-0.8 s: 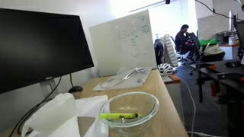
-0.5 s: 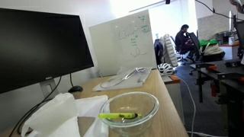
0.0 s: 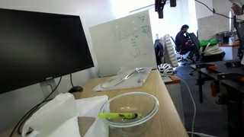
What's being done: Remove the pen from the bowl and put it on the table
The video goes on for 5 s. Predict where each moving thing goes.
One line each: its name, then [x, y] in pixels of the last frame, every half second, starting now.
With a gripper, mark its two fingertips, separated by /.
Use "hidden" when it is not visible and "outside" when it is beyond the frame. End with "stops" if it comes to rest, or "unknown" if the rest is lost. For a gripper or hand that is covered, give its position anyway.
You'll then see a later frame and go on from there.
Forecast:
yellow highlighter pen: [120, 116] [120, 116] [120, 116] [120, 116] [120, 115] [119, 114] [114, 94] [118, 72] [139, 65] [155, 79] [159, 94]
gripper: [161, 18]/[172, 7] [146, 45]/[163, 40] [136, 69]/[156, 68] [129, 96]/[147, 100] [123, 120]/[137, 127] [122, 125]/[124, 126] [119, 113]/[120, 114] [114, 78]/[114, 78] [141, 70]/[142, 70] [156, 81]/[155, 82] [150, 82]/[146, 86]

